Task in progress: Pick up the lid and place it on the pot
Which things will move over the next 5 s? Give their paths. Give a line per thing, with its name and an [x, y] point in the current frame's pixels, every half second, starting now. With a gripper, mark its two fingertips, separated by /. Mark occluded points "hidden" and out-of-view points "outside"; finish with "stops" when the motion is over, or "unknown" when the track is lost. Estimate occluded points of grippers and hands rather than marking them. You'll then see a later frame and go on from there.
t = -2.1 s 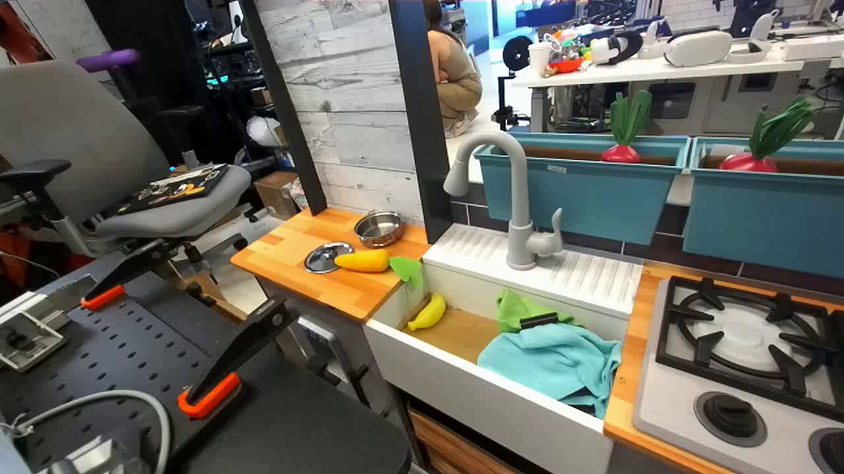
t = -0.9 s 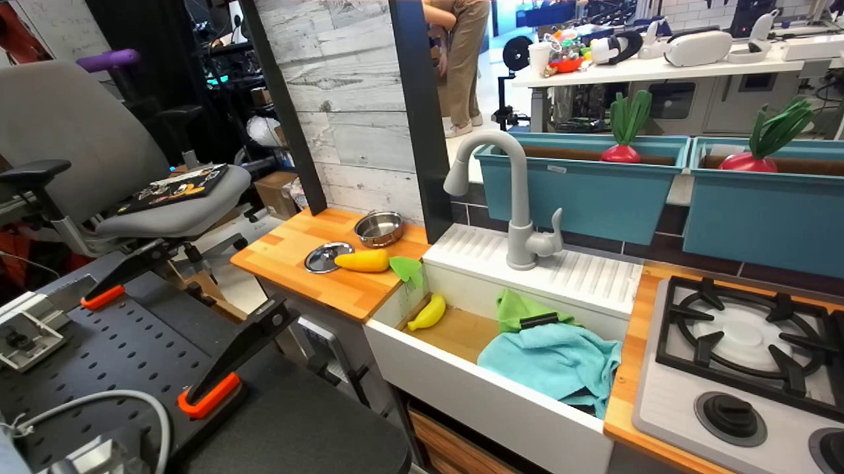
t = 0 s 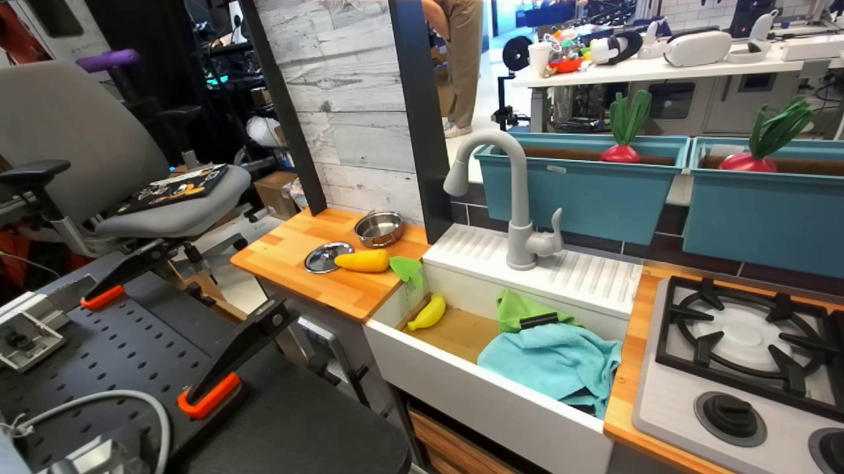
round silver pot lid: [328, 257] [328, 257] [328, 257] [328, 257] [328, 257] [328, 257] [328, 256] [327, 254] [326, 251] [327, 243] [334, 232]
gripper: outside/[74, 32] [237, 128]/[188, 134] [292, 192]/[245, 188] [322, 225]/[280, 219] [329, 238]/[292, 233] [333, 247]/[298, 243] [334, 255]/[312, 252] [330, 251]/[323, 251] [330, 250]/[322, 249] [330, 240]/[322, 240] [336, 231]/[328, 231]

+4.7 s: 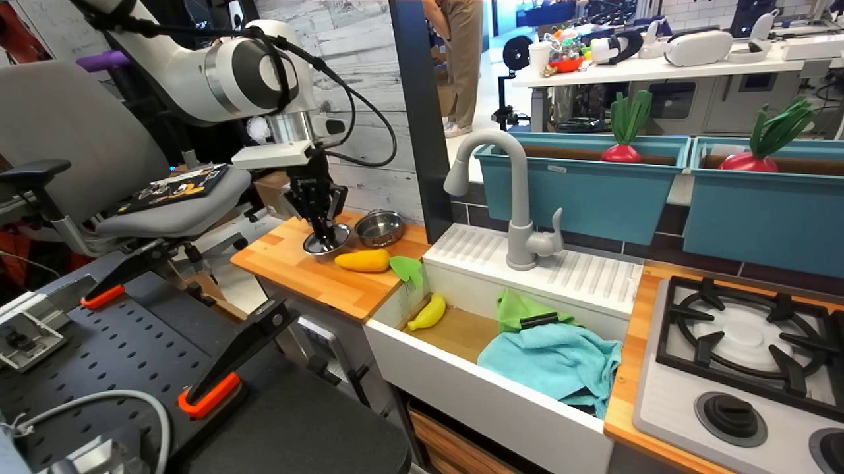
round silver pot lid: [327, 240] [338, 229] [355, 220] [359, 221] [360, 225] [361, 227] [367, 226] [373, 223] [379, 223] stops
gripper: [331, 237]/[323, 237] [341, 227]/[333, 227] [358, 218]/[350, 218] [365, 213]/[357, 213] [363, 223]/[355, 221] [363, 227]/[356, 225] [364, 226]/[358, 224] [374, 222]/[369, 220] [380, 224]/[374, 221] [388, 227]/[369, 218] [386, 225]/[364, 214]

